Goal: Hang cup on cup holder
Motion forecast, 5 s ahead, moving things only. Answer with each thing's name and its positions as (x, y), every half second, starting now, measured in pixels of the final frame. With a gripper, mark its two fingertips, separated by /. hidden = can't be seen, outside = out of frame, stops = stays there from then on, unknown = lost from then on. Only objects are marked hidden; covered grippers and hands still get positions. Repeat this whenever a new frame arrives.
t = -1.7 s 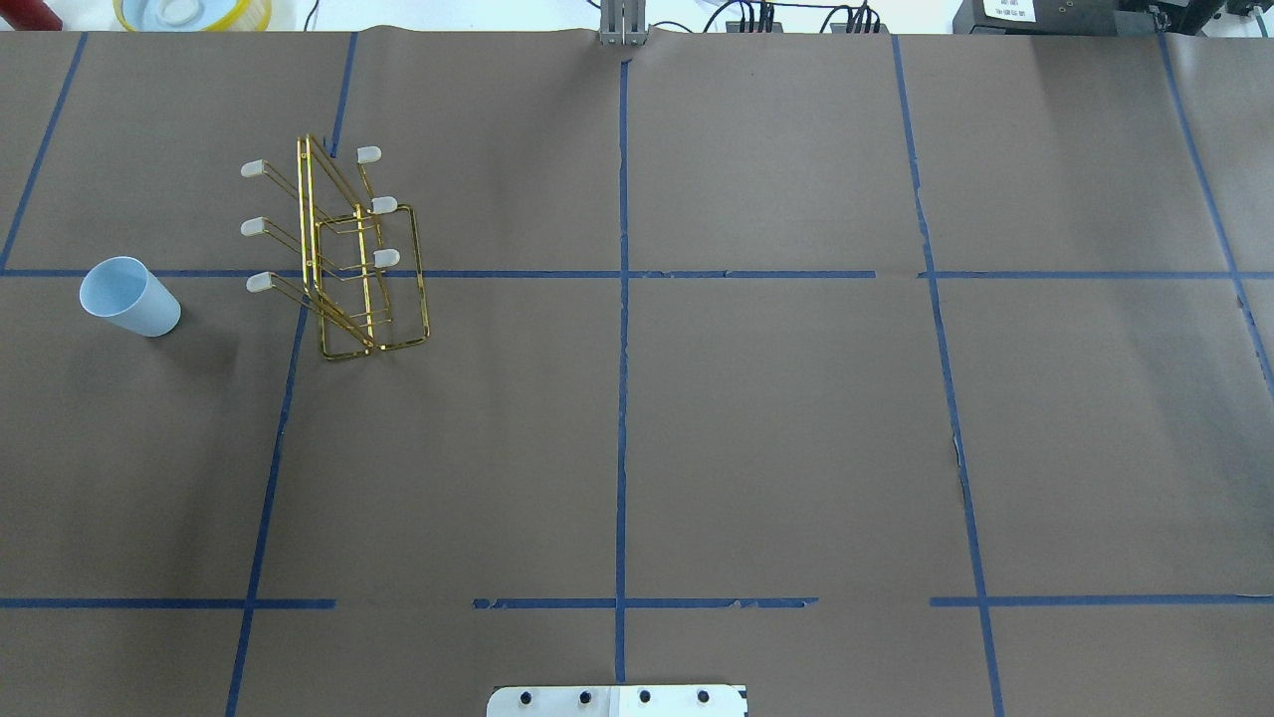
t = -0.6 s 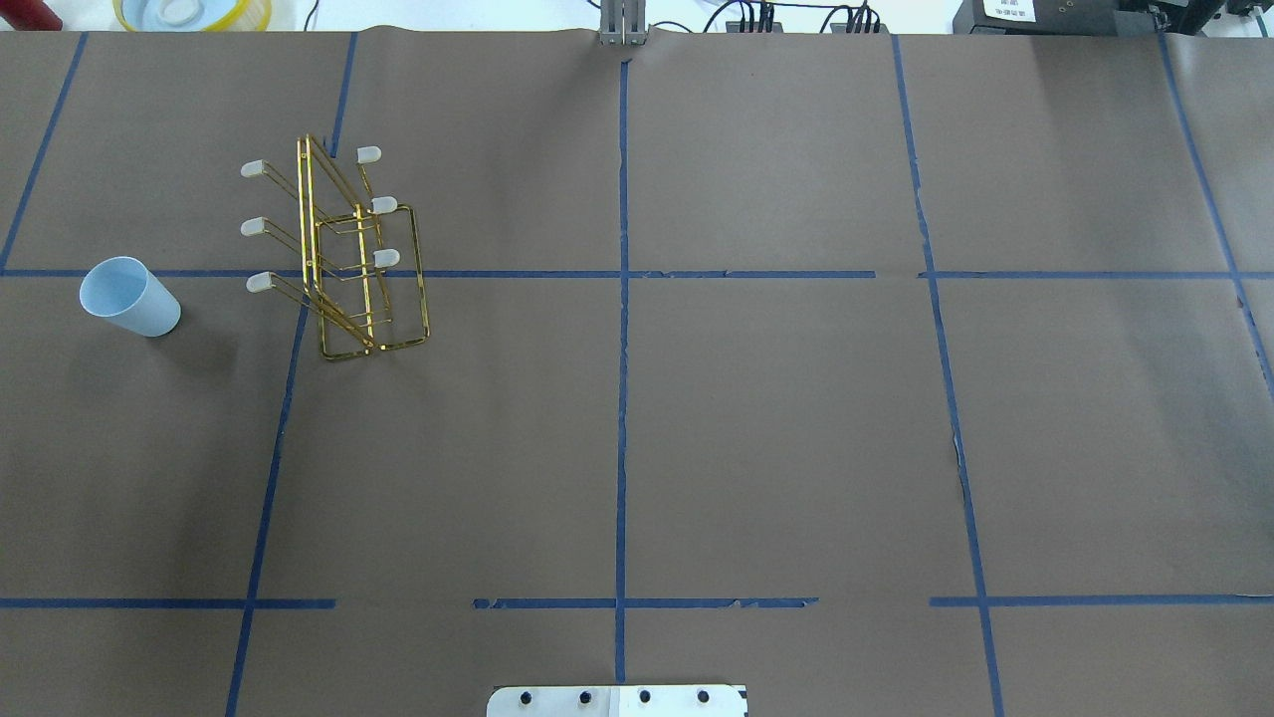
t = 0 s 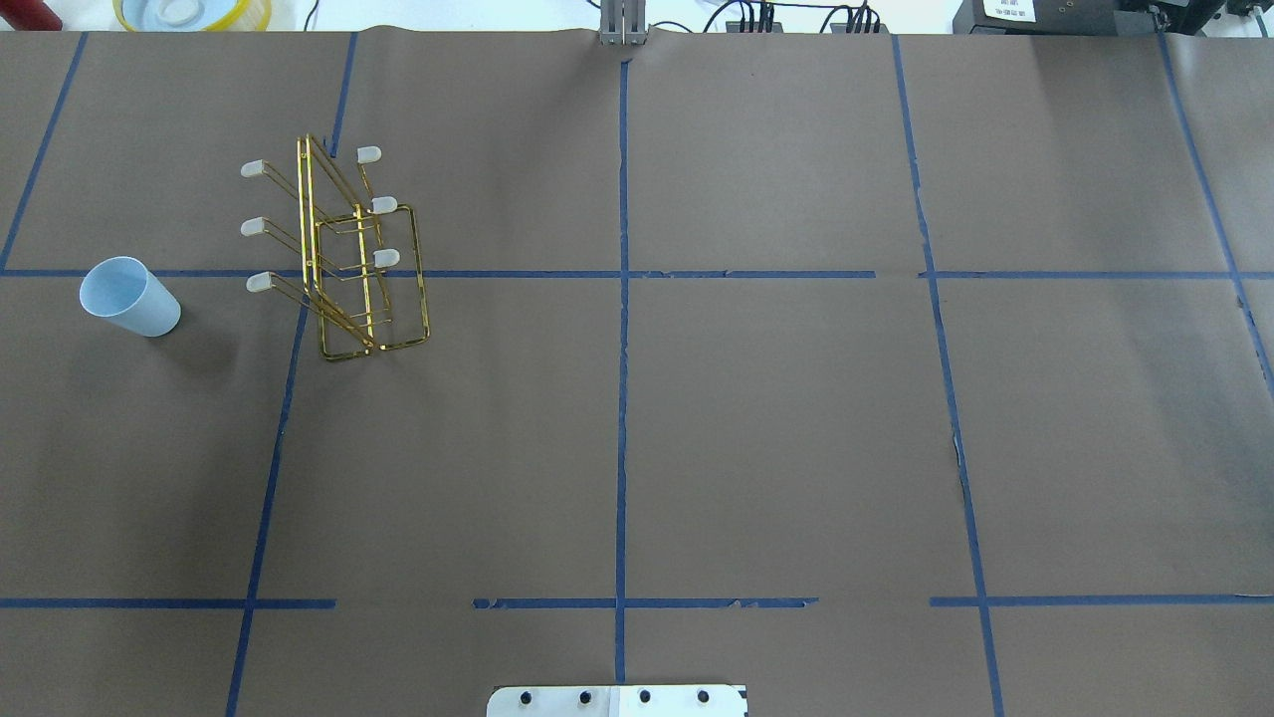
robot's left gripper: outside outside outside outside outside outside/(32, 175) outside/(64, 214) outside/(59, 242) outside/(72, 273) (32, 308)/(112, 302) (61, 321)/(140, 316)

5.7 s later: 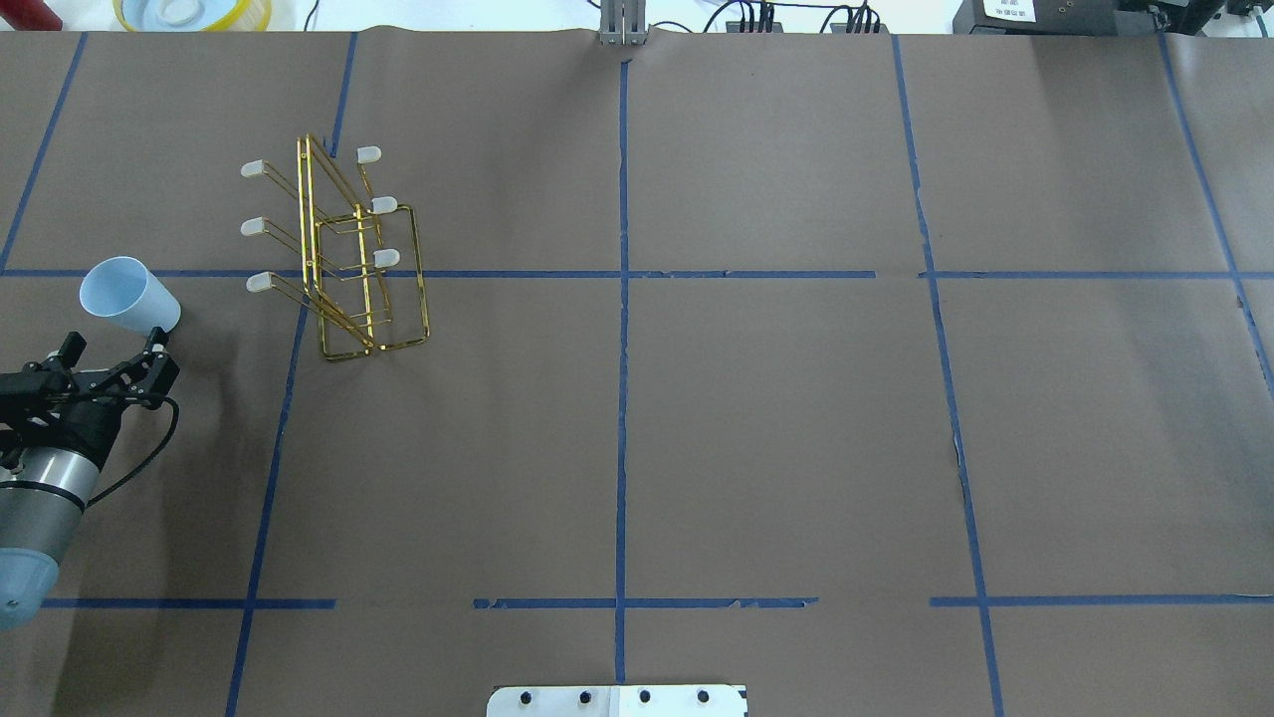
light blue cup: (129, 297) (129, 297) (130, 297) (131, 292) (130, 287) (133, 285) (140, 284) (143, 282) (140, 270) (117, 253) (95, 214)
robot's left gripper: (82, 334)/(159, 330) (78, 315)/(155, 310) (88, 299)/(164, 294) (101, 286)/(176, 280) (104, 277)/(178, 270) (112, 283)/(185, 276) (129, 287)/(196, 280) (138, 284)/(192, 278) (142, 274)/(193, 269) (117, 253)/(178, 264) (76, 196)/(146, 229)

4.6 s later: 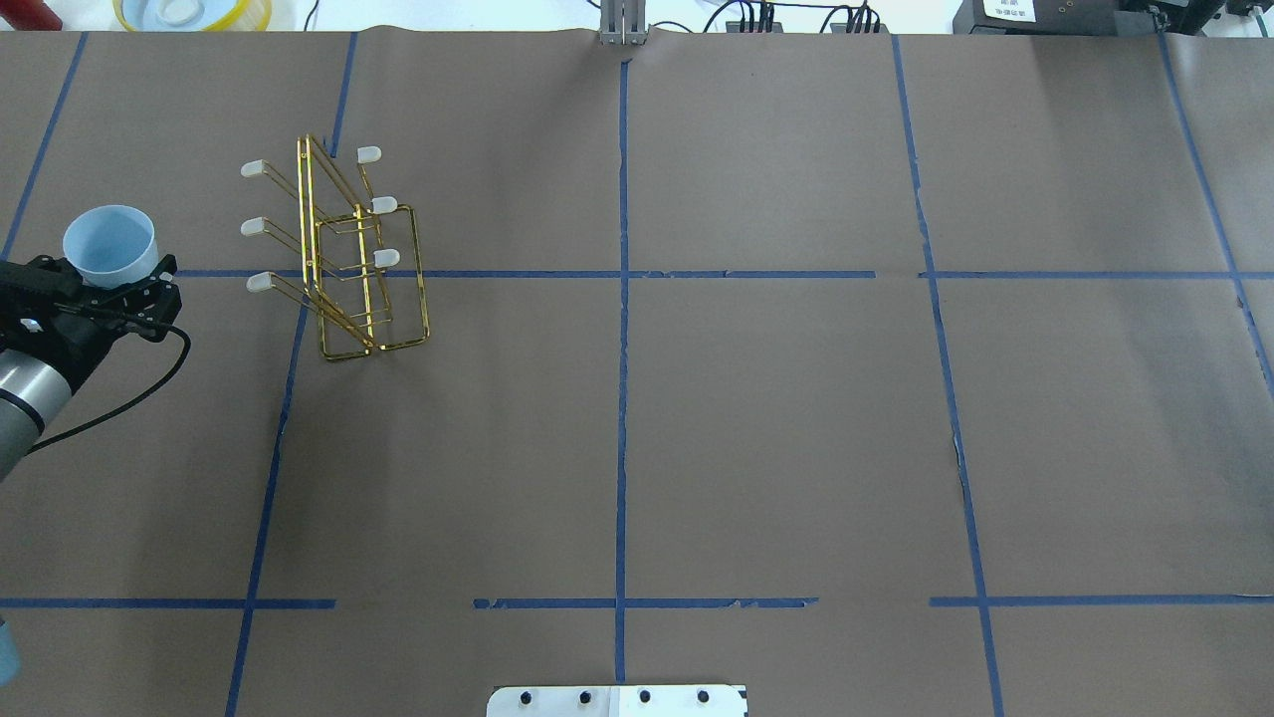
light blue cup: (111, 249) (91, 208) (72, 188) (37, 169) (38, 170) (88, 204) (138, 239) (181, 264) (207, 266) (232, 268) (242, 271)
robot's left gripper: (108, 244)/(171, 260) (72, 187)/(141, 225) (28, 148)/(92, 196) outside/(21, 159) outside (48, 161)/(26, 192) (150, 216)/(119, 240) (184, 222)/(152, 244) (208, 226)/(176, 247) (235, 230)/(203, 251) (244, 234)/(212, 254)

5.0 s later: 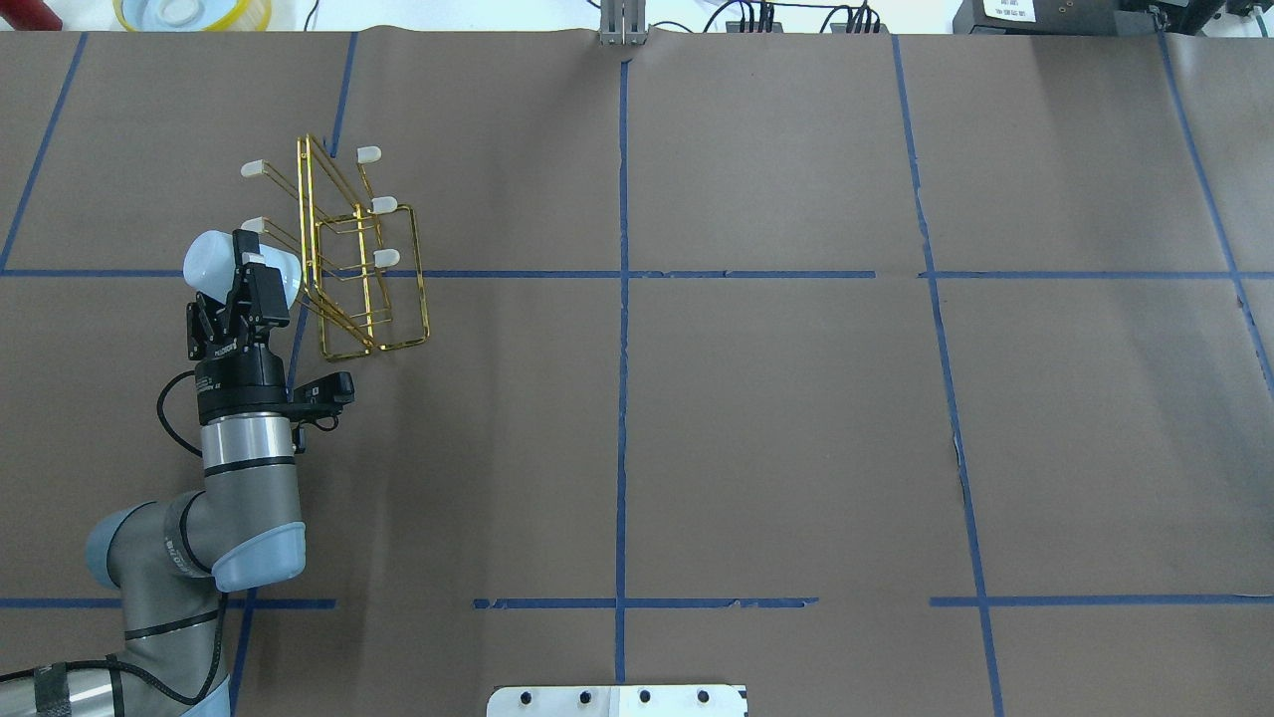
light blue cup: (243, 271) (246, 273) (250, 274) (273, 302) stops
robot's left gripper: (244, 234)/(212, 254) (246, 235)/(215, 256) (251, 237)/(220, 257) (260, 240)/(217, 267) (238, 232)/(204, 262) (137, 222)/(134, 256) (55, 222)/(118, 256) (61, 235)/(164, 272) (70, 232)/(177, 267) (103, 211)/(192, 252) (103, 209)/(173, 260)

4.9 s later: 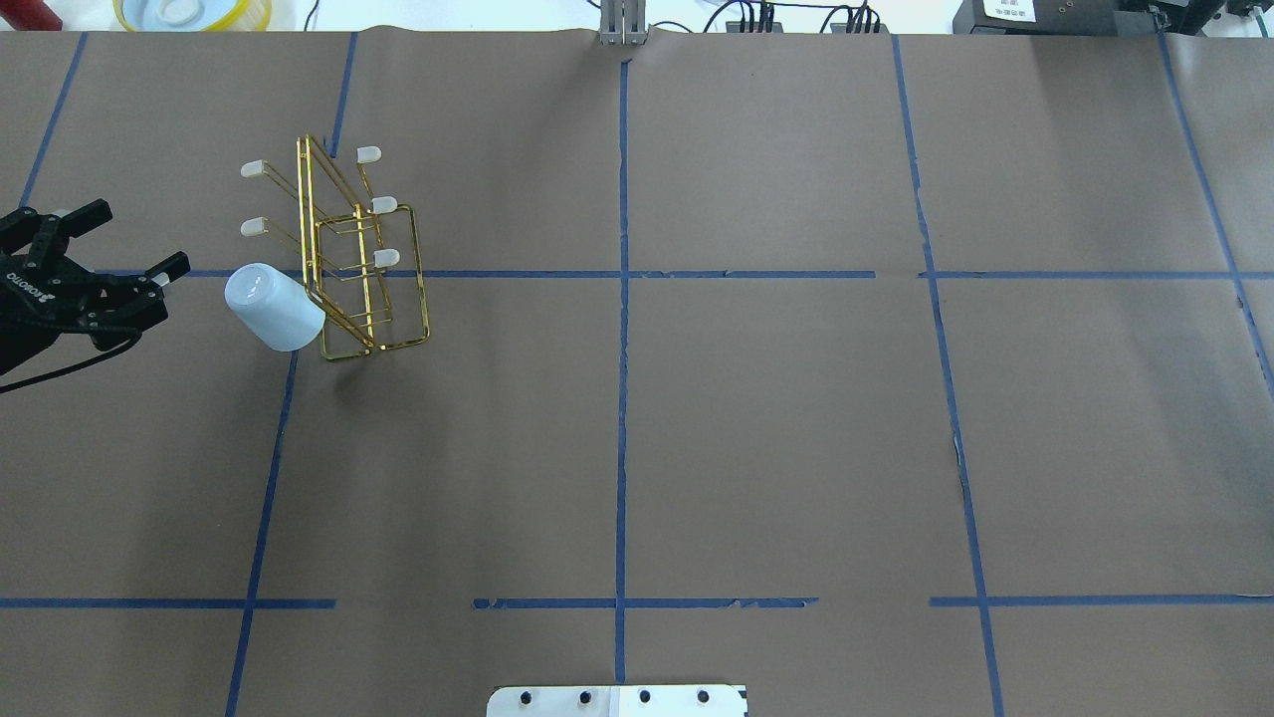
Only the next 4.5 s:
robot's left gripper: (112, 210)/(185, 259) (48, 222)/(109, 270) outside/(25, 294) outside outside outside outside outside outside outside

